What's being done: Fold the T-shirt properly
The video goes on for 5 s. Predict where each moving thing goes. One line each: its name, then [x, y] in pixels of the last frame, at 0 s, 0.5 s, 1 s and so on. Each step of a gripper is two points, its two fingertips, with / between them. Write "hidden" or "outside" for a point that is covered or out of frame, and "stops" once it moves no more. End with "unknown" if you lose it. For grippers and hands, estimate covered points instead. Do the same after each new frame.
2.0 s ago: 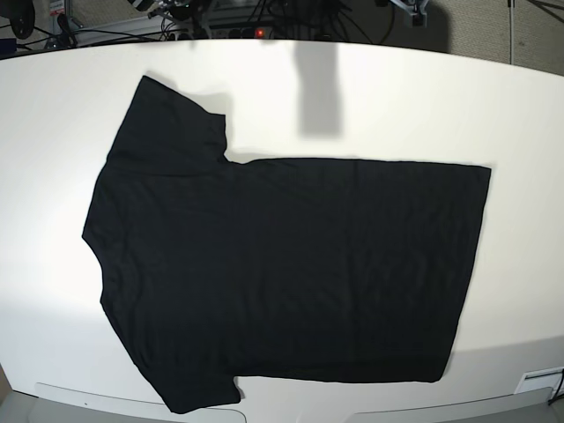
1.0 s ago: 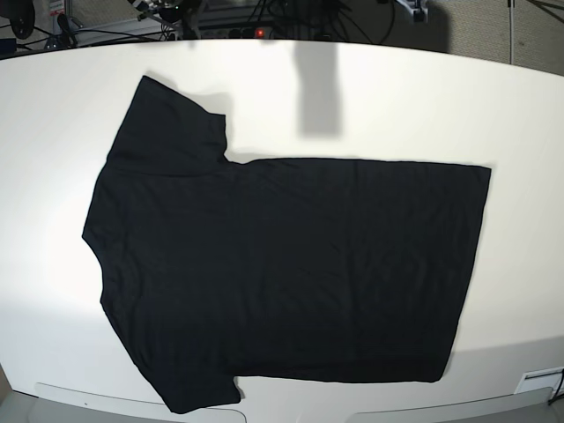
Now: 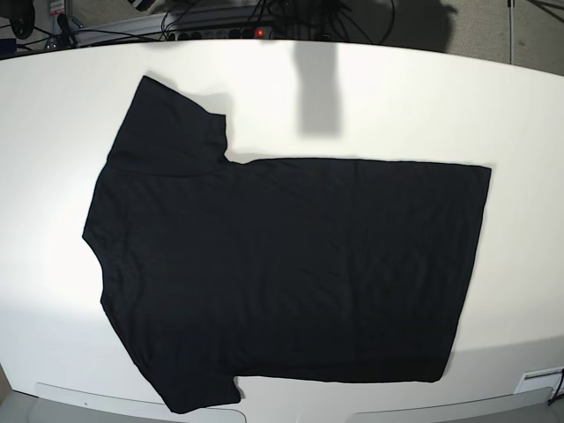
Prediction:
black T-shirt: [270, 257] [270, 257] [270, 257] [269, 258] [271, 258] [273, 257] [274, 256] [273, 256] [274, 256] [267, 234] [263, 187]
robot's left gripper: outside [489, 97]/[475, 81] [466, 149]/[459, 131] [465, 174]/[460, 158] [462, 156]/[462, 155] [458, 144]/[457, 143] [456, 146]/[456, 145] [455, 148]/[455, 147] [454, 148]/[453, 147] [431, 104]/[431, 103] [456, 86]/[455, 85]
robot's right gripper: outside [112, 43]/[100, 55] [97, 44]/[85, 56] [96, 43]/[82, 53] [87, 50]/[74, 62] [87, 97]/[69, 121] [126, 105]/[118, 130] [144, 118]/[138, 142] [151, 124]/[151, 125] [140, 104]/[140, 105] [120, 67]/[119, 68]

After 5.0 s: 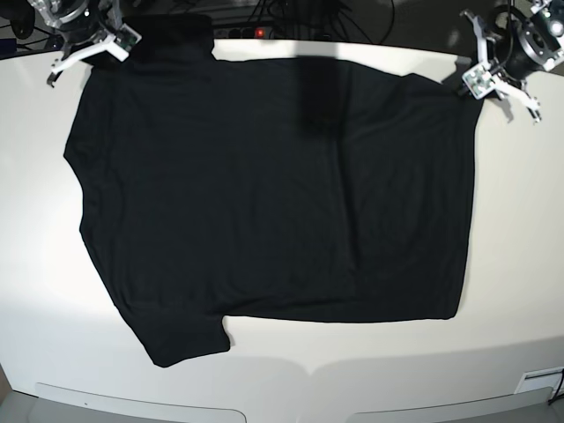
black T-shirt: [263, 187] [263, 204] [263, 220] [264, 235] [264, 235] [264, 235] [264, 235] [264, 235] [263, 227] [262, 213] [260, 209]
robot's left gripper: [456, 86]/[455, 85] [455, 146]/[455, 145] [462, 187]/[462, 186] [462, 188]/[461, 188] [461, 192]/[460, 192] [472, 190]/[455, 178] [439, 212]/[439, 212] [429, 197]/[429, 197] [423, 166]/[423, 166] [423, 121]/[422, 121] [434, 93]/[434, 93]
robot's right gripper: [120, 67]/[119, 68] [124, 137]/[123, 138] [114, 172]/[113, 173] [119, 187]/[118, 188] [117, 192]/[116, 192] [124, 194]/[113, 202] [148, 198]/[148, 198] [125, 192]/[125, 192] [124, 162]/[124, 162] [139, 117]/[139, 117] [143, 107]/[143, 107]

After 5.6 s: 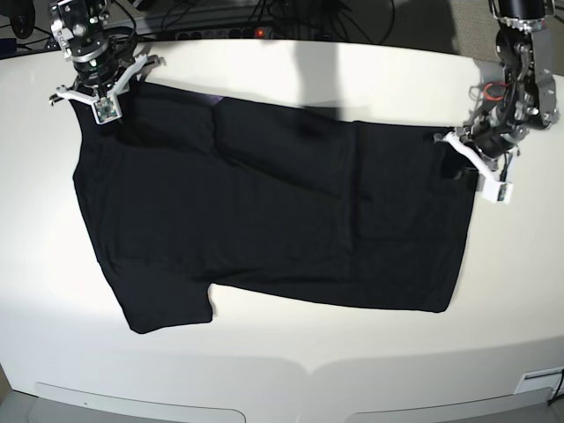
black T-shirt: [257, 204] [267, 188] [277, 172] [281, 164] [281, 161] stops
robot's left gripper: [433, 167]/[433, 167] [446, 119]/[446, 119] [464, 93]/[464, 93] [464, 96]/[464, 96] [464, 132]/[464, 132] [514, 232]/[501, 228] [502, 252]/[491, 252] [468, 246]/[458, 245] [453, 251]/[452, 252] stops
robot's right gripper: [142, 107]/[142, 107] [150, 106]/[150, 106] [153, 85]/[153, 85] [134, 90]/[134, 90] [130, 110]/[130, 110] [134, 178]/[134, 178] [153, 213]/[137, 222] [151, 215]/[136, 223] [141, 252]/[125, 259] [139, 298]/[127, 300] [151, 278]/[139, 282]

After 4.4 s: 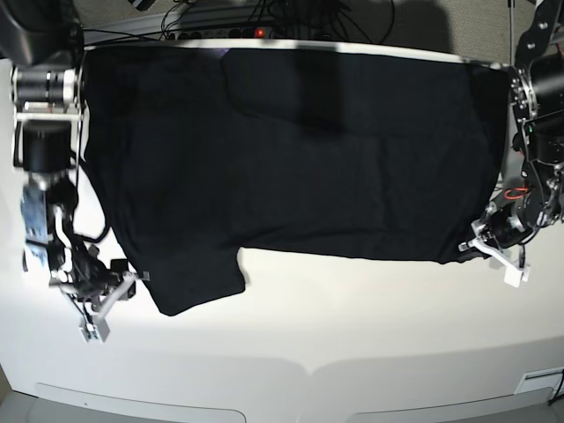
black T-shirt: [281, 159] [281, 159] [281, 159] [282, 163] [282, 167] [281, 166] [282, 162] [286, 141] [288, 122] [287, 117] [287, 117]
robot's left gripper: [452, 256]/[451, 256] [452, 255]/[451, 256] [452, 256]/[451, 256] [452, 256]/[451, 256] [461, 271]/[461, 272] [469, 250]/[468, 250] [461, 220]/[460, 220] [505, 193]/[504, 193] [505, 149]/[504, 149] [488, 123]/[487, 122] [523, 127]/[501, 124]
robot's right gripper: [136, 297]/[123, 299] [148, 284]/[136, 286] [149, 274]/[137, 278] [152, 266]/[152, 266] [155, 288]/[154, 288] [142, 287]/[141, 288] [152, 287]/[151, 287] [118, 239]/[117, 240] [89, 183]/[89, 184] [95, 147]/[95, 147] [103, 173]/[83, 181]

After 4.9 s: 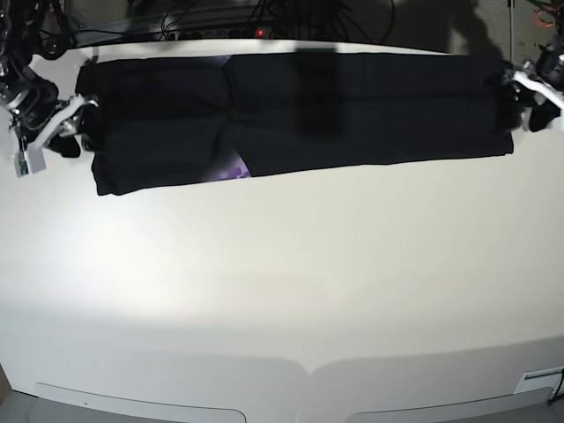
black T-shirt: [287, 117] [287, 117] [287, 117] [287, 117] [287, 117] [294, 118] [296, 118] [320, 120] [359, 124] [363, 125] [337, 124]
robot's left gripper: [522, 132]/[499, 128] [512, 120]/[492, 118] [512, 117]/[493, 116] [512, 128]/[489, 120] [505, 114]/[478, 106] [505, 124]/[481, 120] [494, 120]/[489, 119] [521, 138]/[518, 138] [562, 134]/[560, 134] [519, 157]/[516, 157] [417, 139]/[413, 138]
robot's right gripper: [103, 162]/[83, 170] [101, 197]/[82, 204] [101, 201]/[81, 209] [99, 209]/[79, 216] [99, 209]/[79, 217] [99, 209]/[79, 216] [98, 212]/[79, 220] [122, 212]/[103, 220] [239, 181]/[219, 194] [256, 184]/[236, 199] [256, 187]/[235, 203]

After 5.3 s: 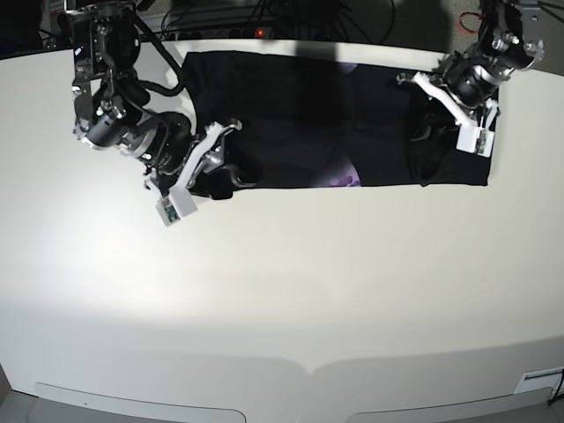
black T-shirt: [333, 123] [333, 123] [333, 123] [333, 123] [333, 123] [321, 129] [303, 142] [322, 159] [346, 165] [359, 164] [366, 164]
robot's left gripper: [406, 136]/[402, 135] [392, 146]/[374, 135] [439, 169]/[420, 160] [446, 154]/[428, 148] [446, 157]/[428, 150] [446, 156]/[428, 150] [445, 157]/[428, 150] [418, 155]/[402, 150] stops
robot's right gripper: [256, 187]/[235, 203] [256, 189]/[235, 205] [217, 158]/[198, 170] [198, 141]/[181, 149] [220, 138]/[205, 143] [242, 141]/[240, 142] [184, 164]/[182, 165] [307, 170]/[305, 172] [389, 186]/[387, 188] [424, 181]/[405, 195] [470, 190]/[454, 210]

